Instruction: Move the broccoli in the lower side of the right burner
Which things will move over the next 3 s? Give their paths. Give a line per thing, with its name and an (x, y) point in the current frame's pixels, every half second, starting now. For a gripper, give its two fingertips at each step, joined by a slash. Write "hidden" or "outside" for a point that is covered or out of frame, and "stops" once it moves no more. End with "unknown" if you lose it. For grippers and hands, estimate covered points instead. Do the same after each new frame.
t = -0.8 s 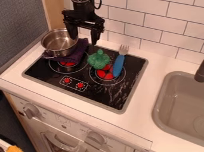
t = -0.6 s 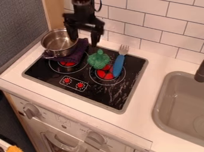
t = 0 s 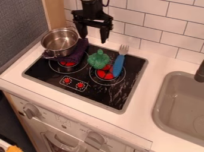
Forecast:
green toy broccoli: (99, 60) (99, 60) (98, 60) (99, 62) (107, 71) (120, 87) (121, 95)
black robot gripper: (84, 38)/(103, 43) (87, 47)/(105, 53) (90, 55)/(102, 59) (92, 59)/(101, 62) (100, 69)/(110, 72) (113, 83)/(123, 87) (114, 88)/(126, 96)

